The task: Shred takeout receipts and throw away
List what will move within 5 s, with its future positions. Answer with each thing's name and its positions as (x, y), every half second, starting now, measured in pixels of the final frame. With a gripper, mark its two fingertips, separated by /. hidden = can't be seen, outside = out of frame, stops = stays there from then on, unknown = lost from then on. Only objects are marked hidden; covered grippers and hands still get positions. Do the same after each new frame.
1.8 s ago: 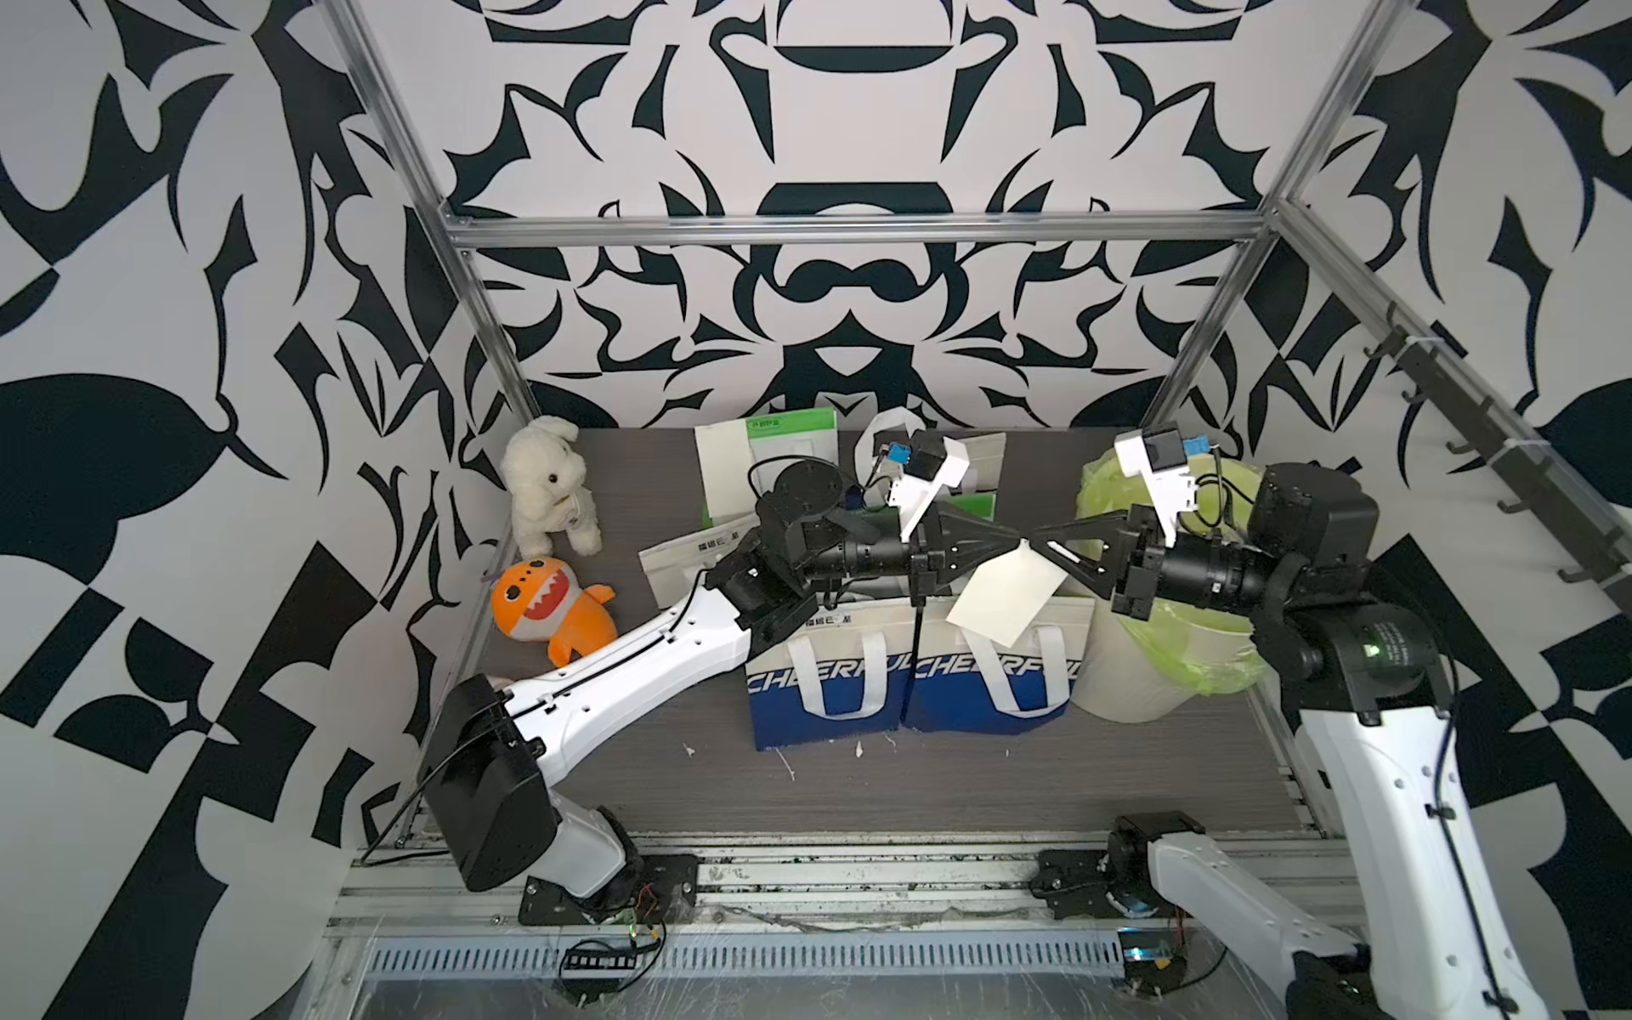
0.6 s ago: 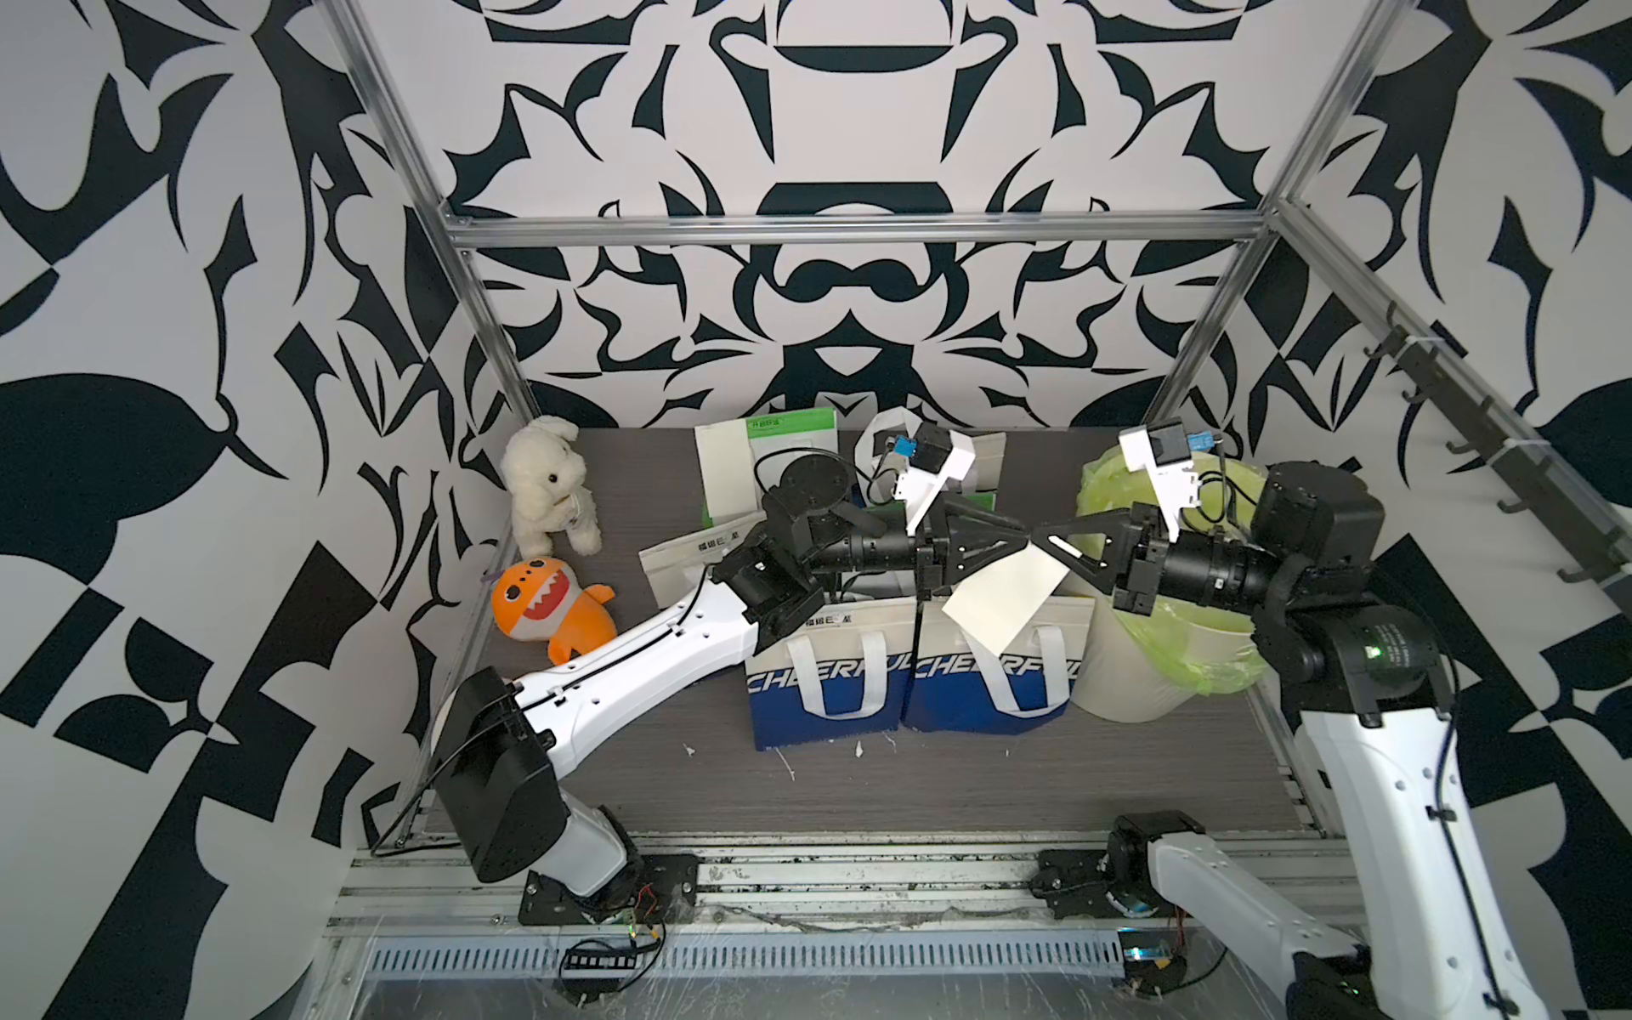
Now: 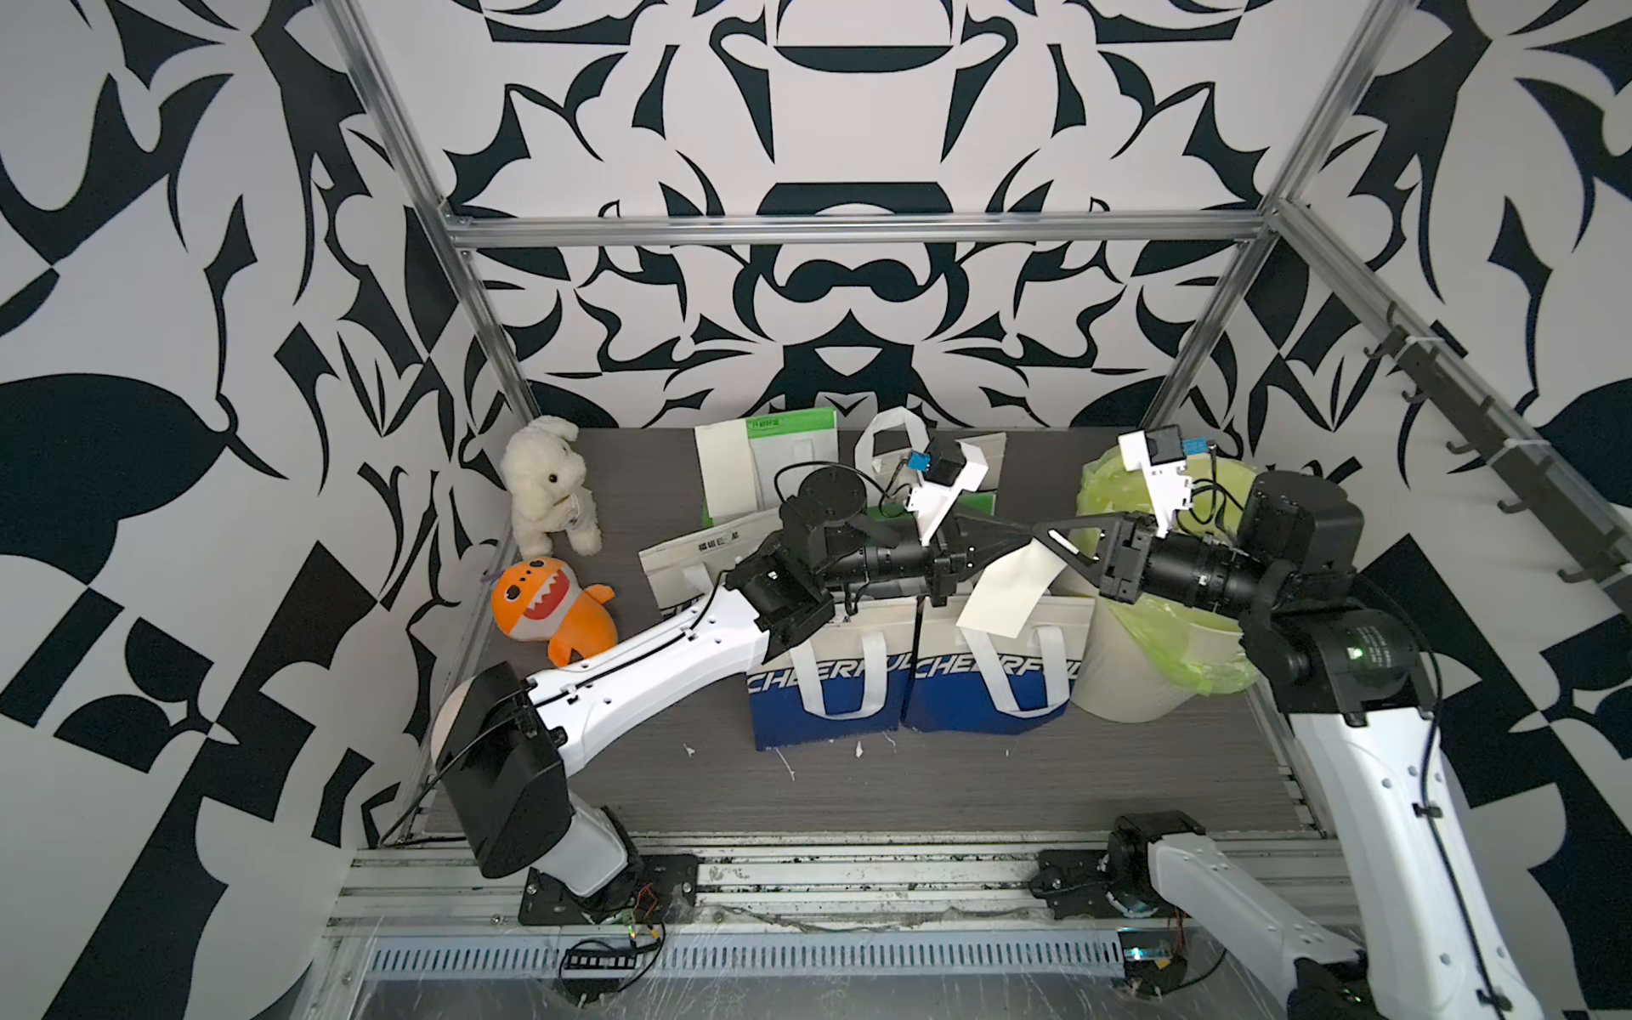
white paper receipt: (1010, 586) (1001, 572) (986, 562) (981, 565) (986, 561) (993, 548) (999, 558) (1004, 573) (1009, 589) stops
robot's left gripper: (1032, 535)/(1032, 536) (1018, 539)/(1019, 540) (986, 516)/(986, 516) (994, 525)/(994, 526) (991, 521)/(992, 522) (989, 497)/(989, 497) (991, 495)/(992, 496) (985, 482)/(1026, 543) (1006, 527)/(1019, 560) stops
robot's right gripper: (1031, 532)/(1031, 532) (1026, 526)/(1027, 526) (1063, 519)/(1063, 519) (1143, 536)/(1202, 556) (1096, 510)/(1157, 522) (1045, 516)/(1062, 502) (1011, 523)/(1011, 521) (1013, 538)/(1013, 538) (1009, 556)/(1009, 556) stops

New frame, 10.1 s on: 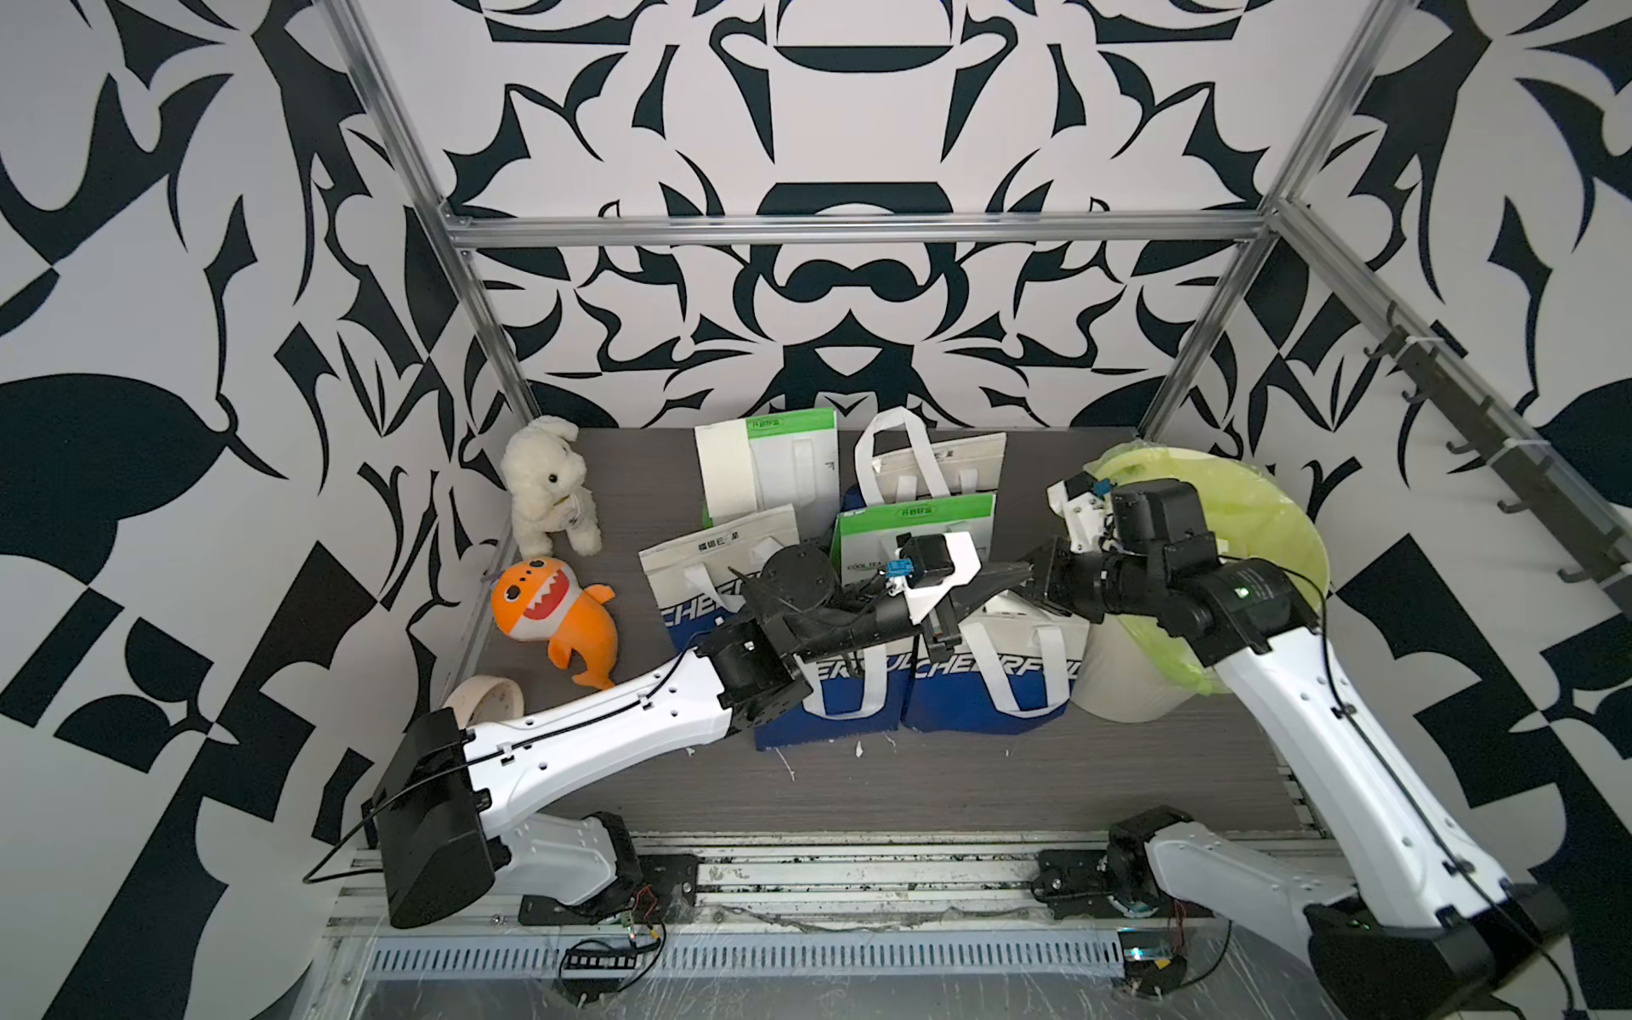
white paper receipt: (1017, 602) (1010, 566) (1049, 545) (1088, 524) (1125, 532) (1153, 553) stops
robot's left gripper: (1027, 566)/(1027, 567) (1000, 546)/(1001, 547) (998, 514)/(998, 515) (1124, 442)/(1125, 443) (1159, 481)/(1159, 481) (1164, 471)/(1200, 516) (1141, 486)/(1183, 548) (1156, 517)/(1177, 588) (1155, 503)/(1175, 575) (1137, 494)/(1161, 564) (876, 368)/(935, 429)
robot's right gripper: (996, 578)/(996, 578) (1039, 524)/(1039, 524) (1131, 485)/(1131, 485) (1210, 510)/(1212, 510) (1180, 512)/(1279, 534) (1276, 534)/(1377, 572) (1214, 547)/(1283, 569) (1141, 511)/(1148, 513) (1144, 530)/(1144, 530) (1164, 509)/(1170, 512) (1112, 478)/(1143, 486)

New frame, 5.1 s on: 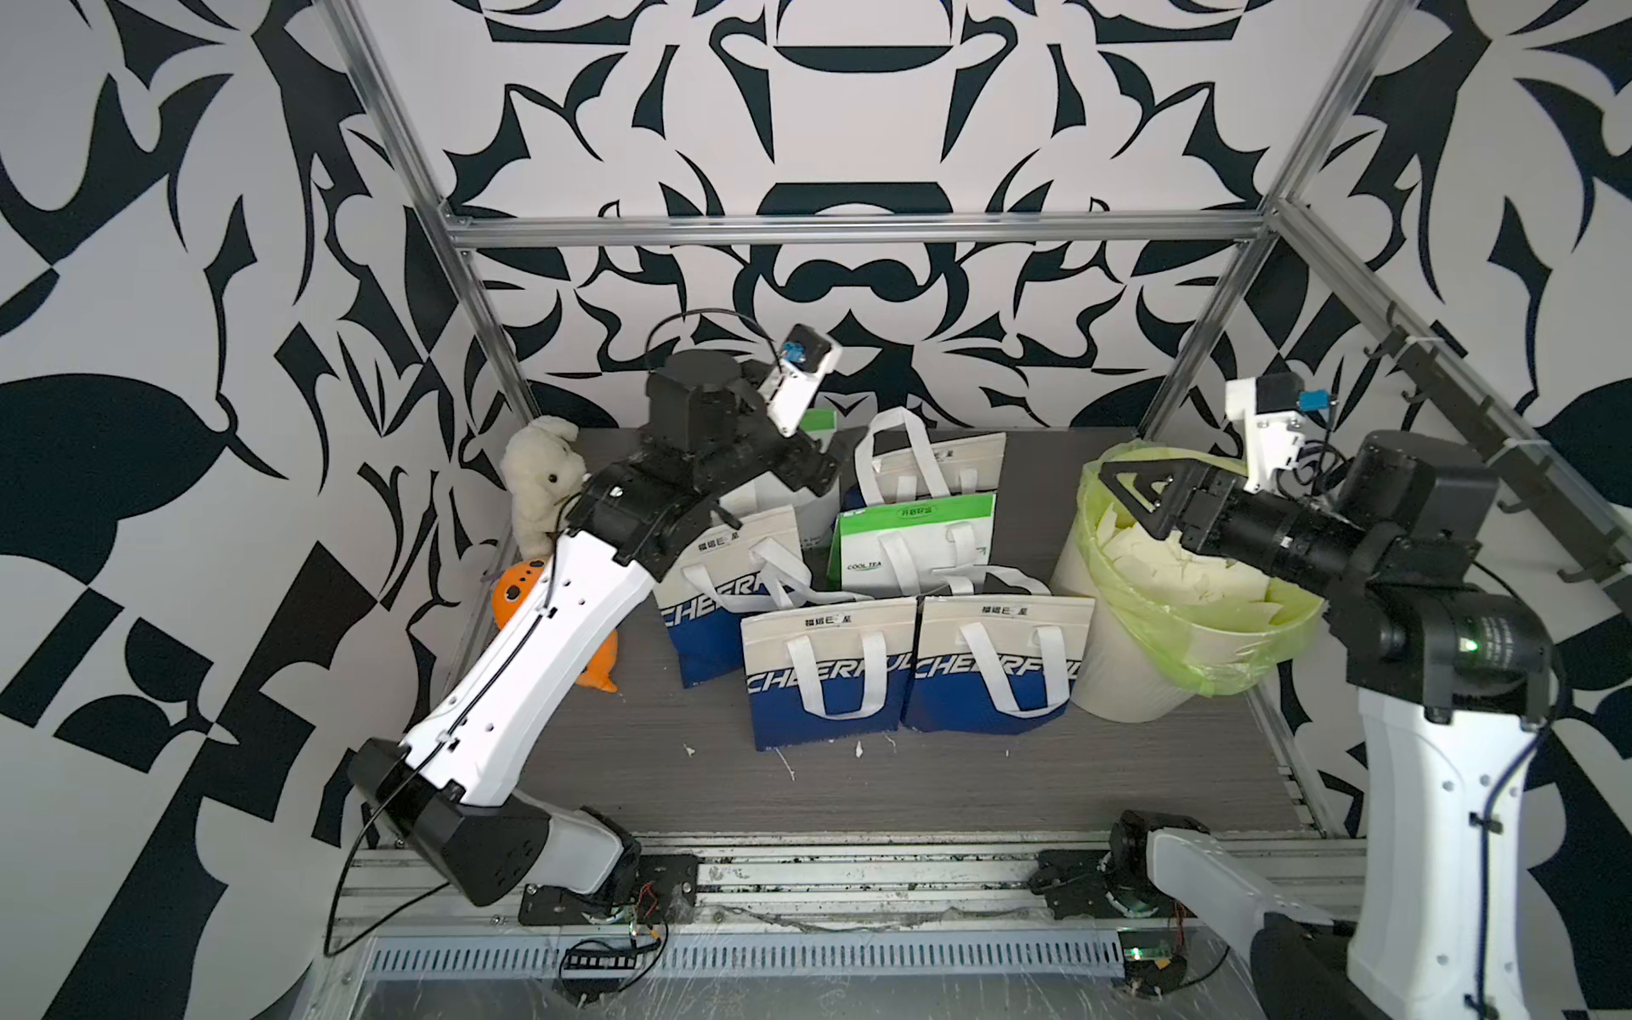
robot's left gripper: (808, 379)/(869, 431) (644, 411)/(700, 420) (688, 427)/(715, 427) (722, 431)/(734, 432) (735, 445)/(736, 445) (734, 458)/(734, 458) (734, 453)/(734, 453) (733, 449)/(736, 450) (671, 443)/(701, 450) (655, 491)/(687, 498) (699, 494)/(702, 494)
robot's right gripper: (1097, 473)/(1126, 482) (998, 466)/(1027, 466) (944, 496)/(977, 490) (878, 468)/(912, 462) (794, 456)/(832, 448) (758, 483)/(796, 473) (736, 489)/(761, 480) (725, 477)/(730, 476) (719, 476)/(719, 476) stops

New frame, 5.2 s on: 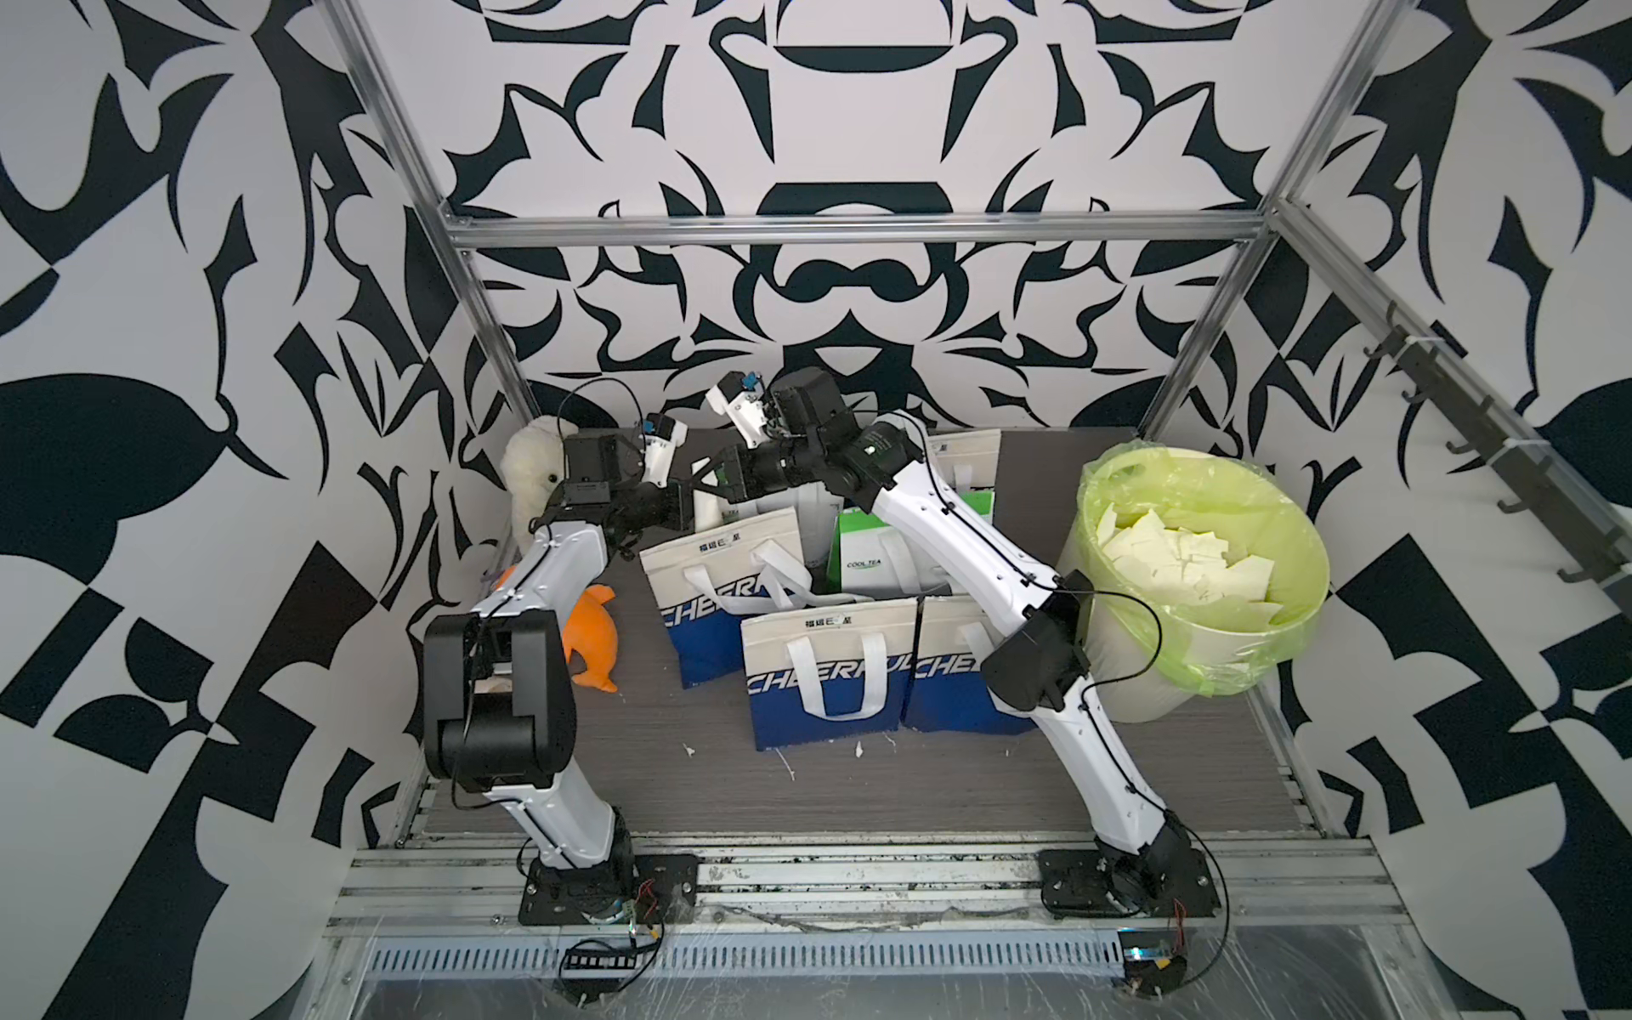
white paper receipt: (709, 495) (733, 467) (803, 496) (905, 561) (933, 588) (930, 595) (928, 603) (930, 607) (932, 612) (933, 616) (931, 628)
robot's left gripper: (712, 487)/(713, 487) (707, 488)/(716, 489) (642, 452)/(697, 465) (830, 521)/(849, 575) (904, 542)/(917, 583) (918, 558)/(921, 570) (919, 575)/(919, 575) (925, 582)/(925, 582) stops
robot's right gripper: (692, 485)/(692, 485) (698, 460)/(698, 460) (806, 477)/(806, 477) (911, 548)/(911, 548) (935, 576)/(935, 576) (926, 573)/(926, 573) (923, 587)/(947, 565) (926, 592)/(947, 560) (931, 600)/(957, 556) (931, 598)/(945, 571) (931, 592)/(931, 591)

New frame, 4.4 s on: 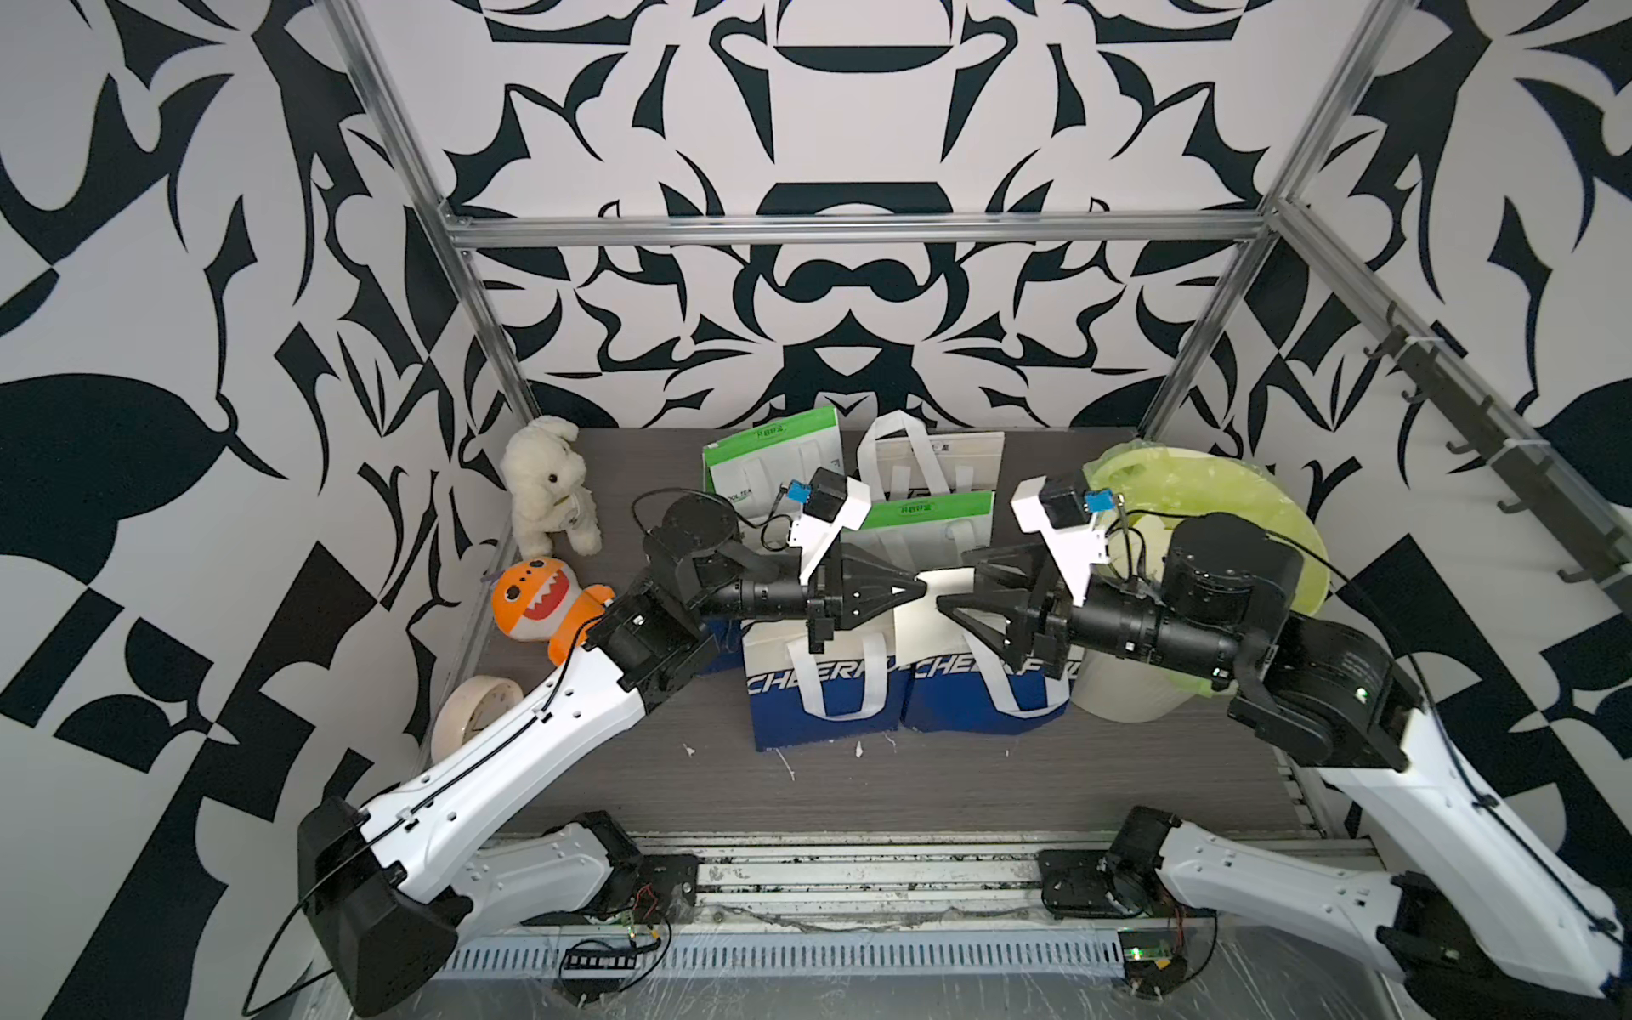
white paper receipt: (933, 615) (932, 626) (929, 628) (928, 626) (928, 627) (930, 611) (930, 591) (872, 628) (882, 617) (901, 598) (927, 550)
robot's left gripper: (926, 587)/(926, 588) (925, 589)/(925, 590) (922, 574)/(926, 596) (930, 584)/(930, 585) (931, 585)/(931, 586) (930, 575)/(930, 575) (909, 584)/(909, 585) (848, 583)/(848, 584) (885, 572)/(885, 573) (904, 562)/(904, 563) (913, 499)/(913, 500)
robot's right gripper: (933, 600)/(953, 563) (931, 592)/(931, 592) (930, 590)/(930, 590) (930, 588)/(930, 588) (927, 585)/(929, 581) (920, 564)/(920, 564) (949, 544)/(949, 544) (1008, 518)/(1008, 518) (1127, 434)/(1127, 434) (1131, 495)/(1215, 503) (1050, 512)/(1097, 504)

